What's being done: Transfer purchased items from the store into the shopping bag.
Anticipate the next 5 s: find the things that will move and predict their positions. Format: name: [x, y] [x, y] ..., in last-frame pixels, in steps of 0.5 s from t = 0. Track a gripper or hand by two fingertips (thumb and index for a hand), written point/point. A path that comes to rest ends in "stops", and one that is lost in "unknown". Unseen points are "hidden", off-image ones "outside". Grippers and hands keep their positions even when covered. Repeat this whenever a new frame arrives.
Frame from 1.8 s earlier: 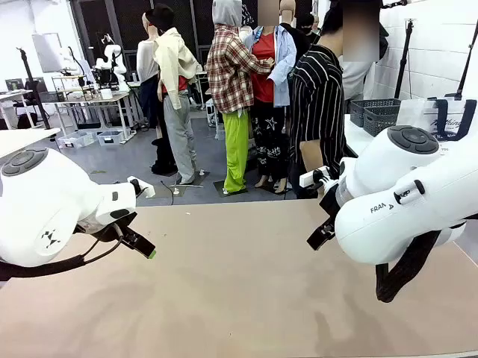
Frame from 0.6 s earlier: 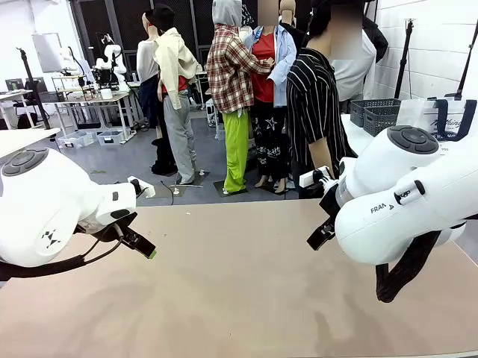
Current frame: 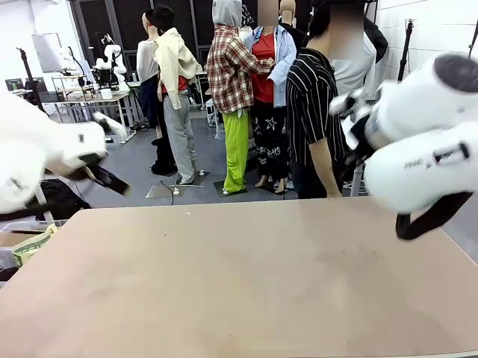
white shopping bag with navy handles: hidden [439, 131] [439, 131] [439, 131] [439, 131] [440, 131] [415, 118] [384, 102] [343, 107] [286, 119] [245, 134]
hand on the left: outside outside outside [350, 184]/[344, 192] [389, 134]/[394, 136] [405, 124]/[415, 128] [379, 118]/[389, 121] [345, 109]/[354, 110] [302, 113]/[311, 114] [250, 122]/[257, 123] outside
hand on the right: outside outside outside outside outside outside outside [326, 175]/[328, 180] [325, 180]/[329, 185] [304, 191]/[307, 196] outside
robot's left gripper: [128, 194]/[103, 179] [32, 196]/outside outside stops
robot's right gripper: [370, 155]/[339, 172] outside/[469, 126] outside outside stops

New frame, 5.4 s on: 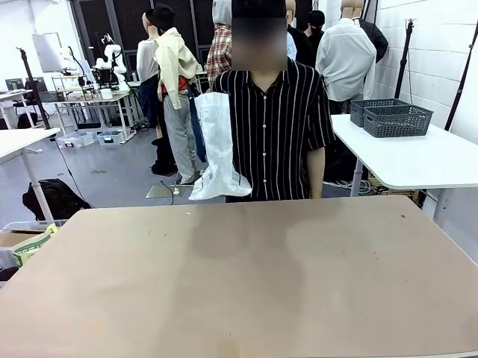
white shopping bag with navy handles: [217, 148] [211, 184] [205, 220] [205, 228] stops
hand on the right: outside outside outside outside outside outside outside outside outside [295, 203]/[300, 209] [302, 196]/[306, 202]
robot's left gripper: outside outside outside outside [33, 177]/outside [125, 139]/[99, 143] [128, 138]/[102, 142] [190, 135]/[170, 137] [201, 139]/[181, 143] [204, 162]/[183, 161] [204, 167]/[182, 167]
robot's right gripper: outside outside outside outside outside [386, 142]/[349, 137] [389, 141]/[351, 136] [295, 151]/[260, 143] [261, 162]/[228, 149] [240, 188]/[203, 178] [235, 199]/[199, 190]

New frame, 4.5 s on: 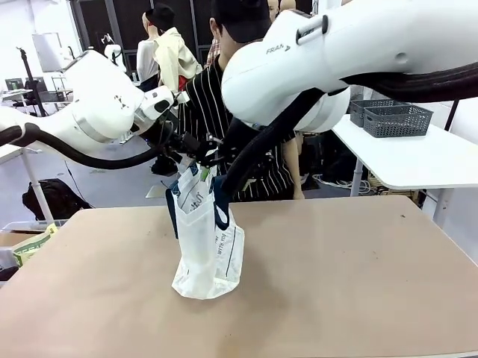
white shopping bag with navy handles: [205, 228] [205, 228] [205, 228] [204, 225] [203, 222] [197, 207] [195, 213] [196, 219] [198, 222] stops
dark gray plastic basket: [398, 121] [398, 121] [398, 121] [398, 121] [398, 121] [398, 121] [398, 121] [395, 125] [390, 126] [385, 128] [375, 132]
hand on the left: outside outside outside [346, 163]/[350, 167] [382, 136]/[385, 136] [394, 122]/[402, 125] [387, 112]/[403, 120] [386, 117]/[400, 121] [379, 118]/[393, 120] [363, 117]/[377, 121] [341, 119]/[354, 124]
hand on the right: [295, 203]/[300, 209] [302, 196]/[306, 202] [307, 192]/[310, 198] outside outside outside outside outside outside outside outside
robot's left gripper: [204, 162]/[183, 161] [204, 167]/[182, 167] [198, 174]/[181, 174] [193, 175]/[187, 175] [184, 174]/[183, 174] [154, 166]/[154, 166] [145, 174]/[145, 174] [158, 176]/[157, 176] [163, 181]/[163, 181] stops
robot's right gripper: [240, 188]/[203, 178] [235, 199]/[199, 190] [229, 201]/[203, 194] [219, 201]/[213, 199] [226, 201]/[226, 200] [246, 196]/[245, 196] [249, 202]/[248, 202] [242, 206]/[241, 205] stops

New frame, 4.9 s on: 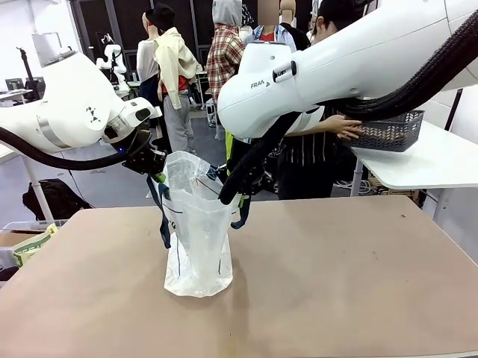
dark gray plastic basket: [381, 130] [350, 142] [321, 156] [312, 181] [314, 209] [314, 223] stops
brown spiral notebook: [379, 133] [344, 144] [312, 157] [302, 180] [301, 207] [300, 219] stops
packaged yellow and white tool: hidden hidden hidden hidden [329, 225] [328, 237] stops
hand on the left: [347, 116]/[361, 122] [313, 128]/[323, 133] [282, 142]/[287, 148] [275, 159]/[274, 168] [277, 168]/[271, 179] [276, 181]/[268, 201] [275, 183]/[267, 206] [275, 182]/[267, 208] [276, 182]/[271, 203] [277, 182]/[281, 189] [310, 200]/[315, 213]
hand on the right: outside outside outside [324, 142]/[333, 151] [336, 165]/[347, 178] [336, 179]/[347, 191] stops

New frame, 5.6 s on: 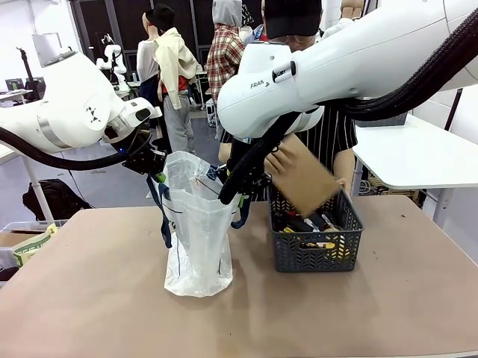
brown spiral notebook: [300, 173] [218, 119] [211, 169] [203, 218] [201, 220] [200, 233] stops
black hand tool: [295, 224] [295, 224] [295, 224] [295, 224] [295, 224] [295, 224] [297, 223] [300, 223] [291, 197] [279, 165] [245, 149]
yellow and black hand tool: [294, 235] [294, 235] [294, 235] [294, 235] [294, 235] [294, 235] [295, 235] [297, 235] [290, 203] [280, 164] [245, 150]
hand on the left: [286, 146]/[294, 157] [209, 93]/[205, 94] [205, 139]/[202, 144] [202, 185]/[198, 193] [224, 128]/[220, 138] [300, 220]/[305, 233] [303, 219]/[304, 234] [307, 217]/[303, 237] [296, 192]/[295, 209] [281, 161]/[284, 174] [248, 144]/[245, 159]

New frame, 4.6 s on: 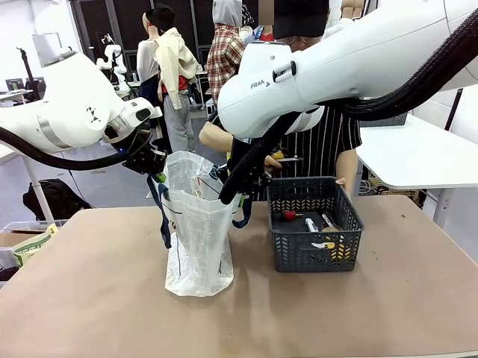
black hand tool: [276, 159] [237, 147] [205, 145] [205, 184] hidden hidden hidden hidden hidden hidden hidden
yellow and black hand tool: [279, 156] [237, 148] [204, 142] hidden hidden hidden hidden hidden hidden hidden hidden
packaged yellow and white tool: [327, 239] [327, 239] [327, 239] [327, 239] [327, 239] [327, 239] [327, 239] [327, 239] [324, 233] [278, 190] [220, 142]
hand on the left: [278, 154]/[282, 167] [240, 142]/[235, 158] [211, 140]/[198, 158] [211, 182]/[197, 196] [230, 197]/[218, 208] [281, 190]/[273, 202] [303, 201]/[297, 210] [313, 217]/[313, 225] [328, 221]/[330, 230] [285, 184]/[281, 192] [226, 135]/[220, 142]

